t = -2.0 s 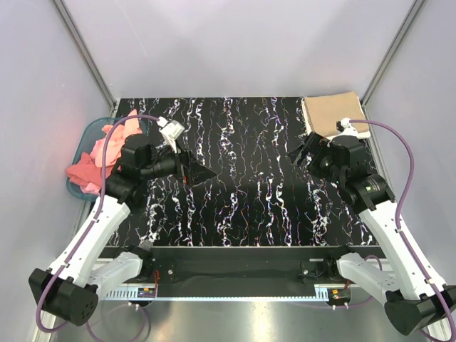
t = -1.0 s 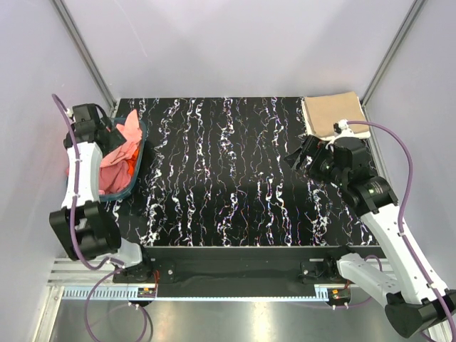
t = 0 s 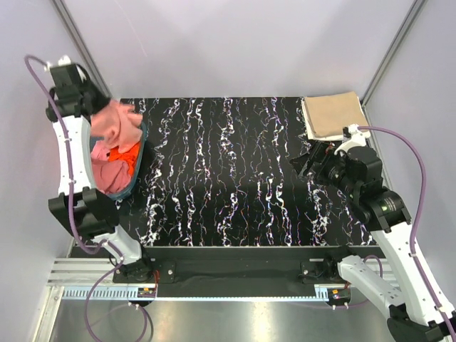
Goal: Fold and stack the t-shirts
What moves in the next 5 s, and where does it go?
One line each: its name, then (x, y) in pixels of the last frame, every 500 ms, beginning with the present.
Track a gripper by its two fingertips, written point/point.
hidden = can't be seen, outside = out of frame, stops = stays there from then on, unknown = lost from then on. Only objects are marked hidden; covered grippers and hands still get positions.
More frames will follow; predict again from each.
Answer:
salmon pink t-shirt: (117, 125) (232, 161) (302, 182) (298, 181) (274, 173) (258, 167) (258, 167) (258, 167) (258, 167) (260, 166) (262, 171)
robot's left gripper: (108, 100)/(108, 100) (183, 72)/(185, 72) (216, 162)/(226, 160) (285, 186)/(299, 191) (263, 169)/(263, 169) (209, 159)/(221, 156) (225, 170)/(238, 171) (219, 176)/(233, 177) (214, 176)/(229, 176) (205, 145)/(205, 145) (186, 166)/(186, 166)
robot's right gripper: (291, 161)/(312, 166) (293, 161)/(314, 167) (309, 172)/(331, 186) (336, 172)/(348, 191) (335, 166)/(345, 182) (324, 175)/(330, 186) (298, 172)/(302, 180) (295, 172)/(299, 177) (294, 174)/(295, 176) (305, 137)/(305, 137) (316, 176)/(316, 176)

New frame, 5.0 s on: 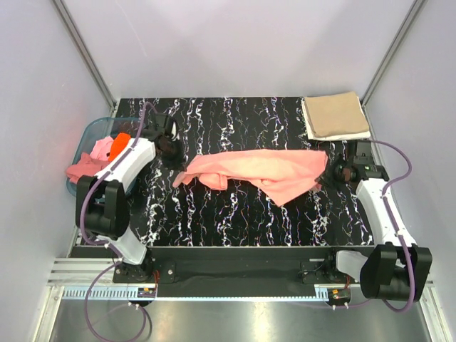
salmon pink t-shirt: (262, 171) (253, 168) (259, 164) (259, 164) (259, 164) (259, 164) (259, 164) (272, 139) (243, 154) (253, 169) (261, 93)
robot's left gripper: (186, 169)/(186, 169) (192, 100)/(194, 100) (186, 168)/(195, 165) (194, 177)/(204, 171) (197, 183)/(208, 181) (196, 178)/(206, 176) (202, 176)/(202, 176) (185, 117)/(185, 117) (130, 114)/(130, 114) (161, 106)/(161, 106) (141, 42)/(141, 42)
robot's right gripper: (317, 180)/(317, 180) (323, 182)/(323, 182) (319, 187)/(319, 187) (315, 187)/(315, 187) (314, 188)/(318, 193) (317, 189)/(321, 194) (317, 189)/(317, 189) (349, 119)/(349, 119) (379, 125)/(379, 125) (350, 94)/(350, 94) (373, 8)/(373, 8)

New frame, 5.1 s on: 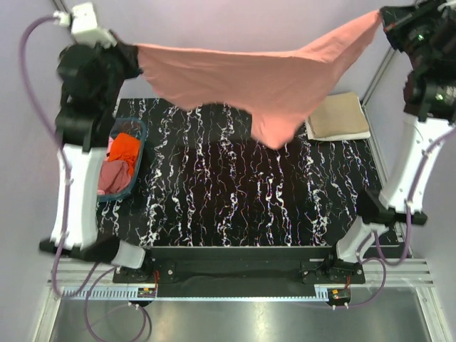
salmon pink t-shirt: (262, 80) (258, 120) (254, 159) (252, 167) (250, 169) (249, 169) (248, 165) (247, 162) (245, 159) stops
robot's left gripper: (134, 46)/(134, 46) (158, 147)/(158, 147) (179, 201)/(179, 201) (165, 203)/(165, 203) (155, 204)/(155, 204) (158, 205)/(158, 205) (154, 197)/(154, 197) (153, 192)/(153, 192) (154, 188)/(154, 188) (155, 186)/(155, 186) (154, 180)/(154, 180)
robot's right gripper: (382, 8)/(382, 8) (356, 129)/(356, 129) (343, 198)/(343, 198) (337, 215)/(337, 215) (338, 220)/(338, 220) (331, 203)/(331, 203) (326, 180)/(326, 180) (321, 164)/(321, 164) (321, 157)/(321, 157) (316, 144)/(316, 144) (316, 149)/(316, 149)

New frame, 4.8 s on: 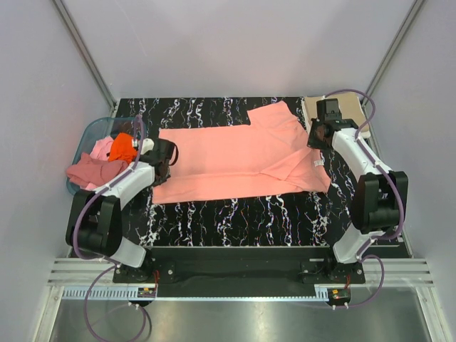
robot's left gripper: (154, 182)/(154, 182) (152, 179)/(152, 179) (150, 198)/(150, 198) (151, 200)/(151, 200) (151, 190)/(151, 190) (156, 187)/(156, 187) (157, 186)/(157, 186) stops
robot's right gripper: (313, 147)/(313, 147) (325, 159)/(325, 159) (332, 195)/(332, 195) (327, 203)/(327, 203) (322, 182)/(322, 182) (319, 160)/(319, 160) (315, 151)/(315, 151) (315, 152)/(315, 152) (314, 152)/(314, 152) (304, 150)/(304, 150) (296, 145)/(296, 145)

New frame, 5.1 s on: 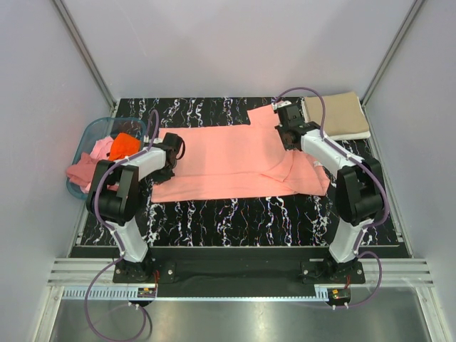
robot's left gripper: (157, 183)/(157, 183) (158, 183)/(158, 183) (157, 183)/(157, 183) (151, 178)/(158, 176) (176, 174)/(184, 172) (183, 184)/(191, 181) (183, 178)/(192, 176) (179, 177)/(189, 176) (179, 178)/(189, 177) stops
robot's right gripper: (293, 144)/(293, 144) (288, 142)/(288, 142) (288, 141)/(288, 141) (287, 140)/(293, 137) (271, 161)/(279, 164) (279, 175)/(285, 180) (280, 174)/(285, 180) (281, 177)/(281, 177) (273, 155)/(273, 155) (260, 152)/(260, 152) (254, 153)/(254, 153)

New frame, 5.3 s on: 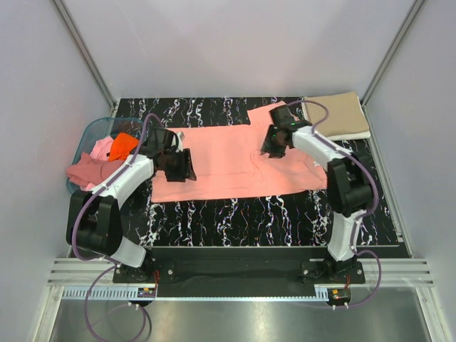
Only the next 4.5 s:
salmon pink t-shirt: (244, 157) (244, 157) (244, 157) (249, 161) (252, 164) (253, 164) (254, 167) (253, 173) (253, 177) (253, 177)
robot's left gripper: (186, 180)/(196, 179) (193, 185)/(202, 182) (189, 190)/(198, 186) (185, 194)/(195, 191) (185, 183)/(196, 180) (184, 174)/(194, 171) (176, 177)/(186, 173) (164, 193)/(175, 188) (160, 147)/(174, 143) (159, 150)/(172, 146)
robot's right gripper: (264, 154)/(270, 156) (329, 174)/(333, 178) (328, 183)/(328, 183) (337, 190)/(337, 190) (343, 183)/(343, 183) (327, 188)/(328, 190) (337, 202)/(338, 204) (336, 205)/(337, 207) (325, 142)/(331, 148) (293, 110)/(302, 115)

